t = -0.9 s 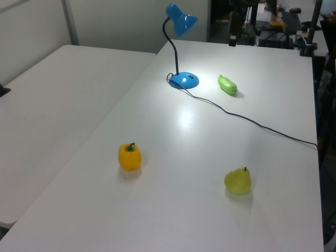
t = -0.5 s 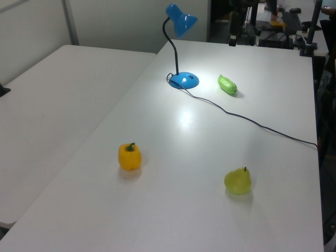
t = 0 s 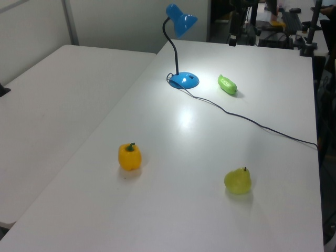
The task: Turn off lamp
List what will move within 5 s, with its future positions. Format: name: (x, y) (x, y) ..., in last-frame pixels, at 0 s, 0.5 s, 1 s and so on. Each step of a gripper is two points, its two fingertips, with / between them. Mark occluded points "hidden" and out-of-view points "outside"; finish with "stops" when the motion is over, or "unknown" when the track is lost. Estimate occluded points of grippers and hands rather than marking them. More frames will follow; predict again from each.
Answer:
gripper: (237, 37)/(232, 46) (237, 37)/(232, 45) (236, 40)/(232, 49) (236, 40)/(232, 48) (235, 47)/(234, 49) (237, 54)/(237, 54) (236, 59)/(236, 59) (219, 60)/(219, 60) (205, 61)/(205, 61) (199, 66)/(199, 66) (197, 69)/(197, 70)

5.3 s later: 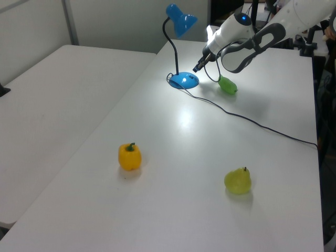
gripper: (195, 70)/(195, 71) (192, 71)/(192, 72) (191, 73)/(190, 73) (191, 75)/(191, 75) (192, 76)/(192, 76) (201, 76)/(201, 76) (221, 62)/(217, 68) (249, 42)/(240, 50) (255, 33)/(245, 41) (248, 39)/(241, 47) (236, 39)/(233, 48)

